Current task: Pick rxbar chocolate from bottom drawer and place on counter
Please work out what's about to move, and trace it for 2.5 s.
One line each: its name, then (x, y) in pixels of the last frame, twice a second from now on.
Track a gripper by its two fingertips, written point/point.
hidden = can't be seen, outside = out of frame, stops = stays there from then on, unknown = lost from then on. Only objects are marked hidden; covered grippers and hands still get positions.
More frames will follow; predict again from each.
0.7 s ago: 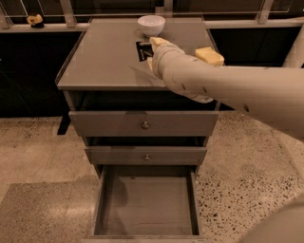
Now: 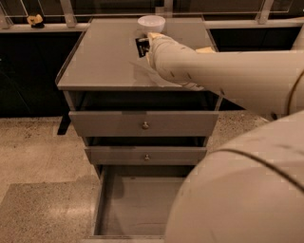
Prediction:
black rxbar chocolate bar: (146, 47) (145, 48) (144, 50) (143, 51) (143, 51) (143, 63)
robot gripper: (149, 42)/(148, 48) (147, 43)/(146, 49) (146, 45)/(145, 50) (145, 46)/(144, 51) (145, 45)/(143, 52) (145, 39)/(142, 62)

